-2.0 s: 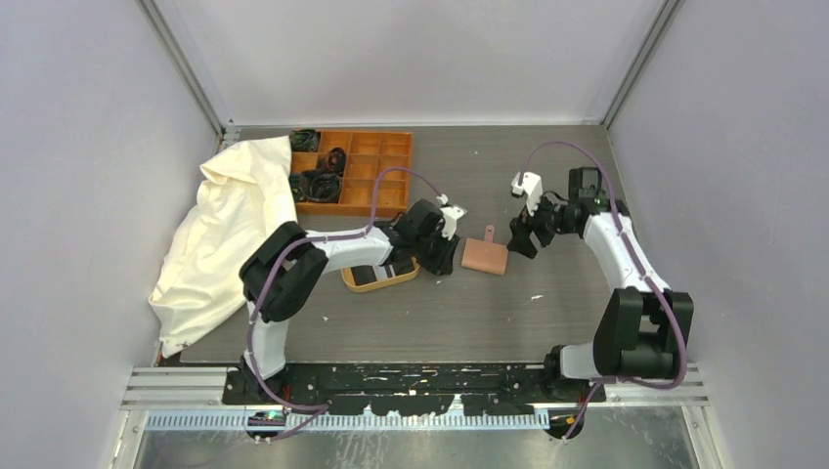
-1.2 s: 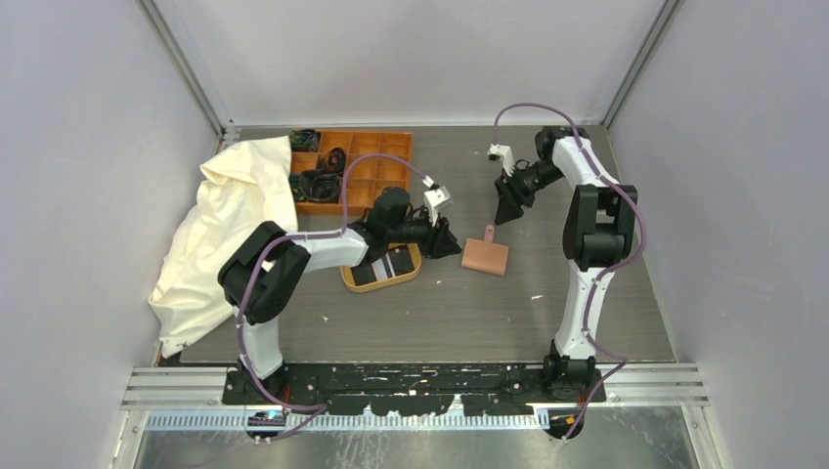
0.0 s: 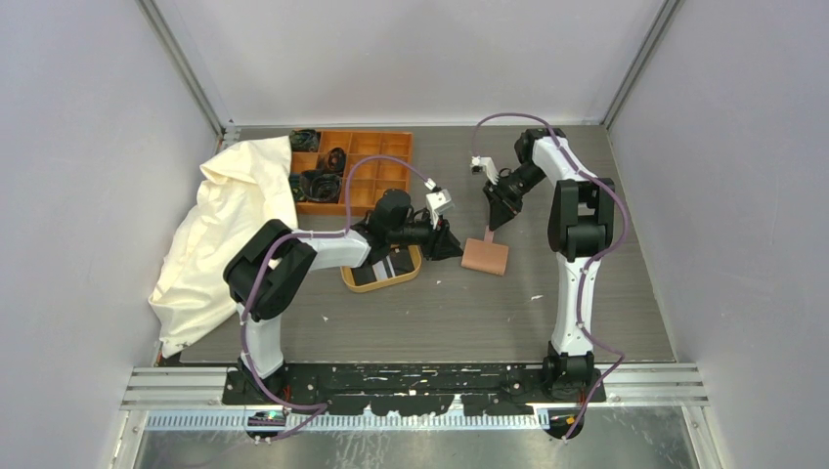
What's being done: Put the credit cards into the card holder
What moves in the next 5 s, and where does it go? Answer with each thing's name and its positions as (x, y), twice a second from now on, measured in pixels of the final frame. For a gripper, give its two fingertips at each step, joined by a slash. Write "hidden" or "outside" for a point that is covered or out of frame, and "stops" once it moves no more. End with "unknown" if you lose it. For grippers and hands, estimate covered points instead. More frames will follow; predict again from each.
robot's left gripper: (460, 246)/(463, 252) (460, 249)/(463, 255) (472, 255)/(473, 257) stops

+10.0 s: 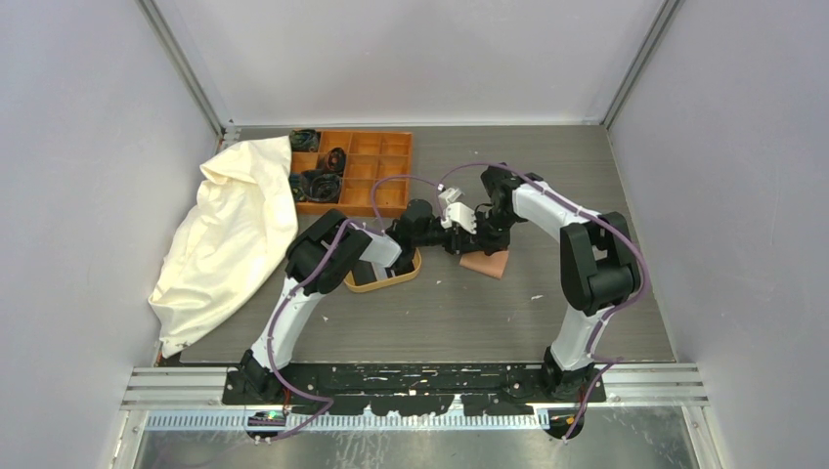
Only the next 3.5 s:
robot's left gripper: (485, 248)/(486, 248) (485, 248)/(486, 248) (483, 247)/(484, 248) (482, 247)/(482, 247) (479, 242)/(483, 243) (450, 202)/(462, 212) (345, 189)/(375, 209) (327, 224)/(358, 243)
robot's right gripper: (486, 253)/(486, 253) (486, 254)/(486, 254) (486, 253)/(486, 253) (484, 255)/(484, 250) (495, 248)/(502, 228) (543, 211)/(581, 196) (552, 175)/(595, 175) (551, 188)/(594, 192)

